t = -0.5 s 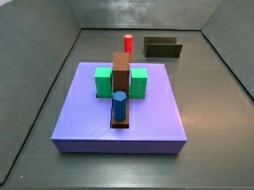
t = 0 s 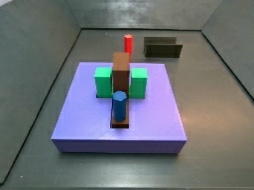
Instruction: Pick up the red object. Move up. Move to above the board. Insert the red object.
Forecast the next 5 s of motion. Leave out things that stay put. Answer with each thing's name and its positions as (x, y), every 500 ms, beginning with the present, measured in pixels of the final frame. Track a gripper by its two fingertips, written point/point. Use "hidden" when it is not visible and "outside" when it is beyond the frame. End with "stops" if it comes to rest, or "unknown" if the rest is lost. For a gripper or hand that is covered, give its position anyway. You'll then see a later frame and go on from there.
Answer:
red peg: (128, 50) (128, 50) (128, 50) (128, 50) (128, 50) (128, 50) (129, 50) (129, 50) (128, 50) (127, 49) (128, 27)
gripper: outside (143, 15)/(112, 14) (143, 27)/(113, 26) (142, 41)/(114, 40) (141, 50)/(114, 48) (142, 50)/(115, 48) (135, 49)/(123, 48) (134, 50)/(122, 49) (134, 49)/(122, 48) (134, 49)/(122, 48) (136, 27)/(122, 26)

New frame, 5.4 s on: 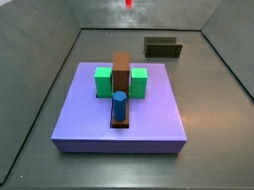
red peg: (129, 0) hidden hidden hidden hidden (120, 2) (125, 21) (128, 39) (123, 45) (121, 47) (121, 51)
gripper: outside outside outside outside outside outside (135, 17)/(116, 15) (135, 42)/(118, 41) (131, 44)/(115, 43) (128, 46)/(112, 45) (130, 48)/(114, 47)

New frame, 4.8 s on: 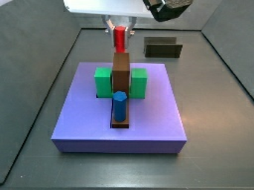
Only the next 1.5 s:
red peg: (120, 48) (121, 55) (122, 62) (122, 67)
gripper: (128, 46)/(112, 45) (131, 54)/(115, 52) (129, 60)/(114, 58) (130, 66)/(115, 64)

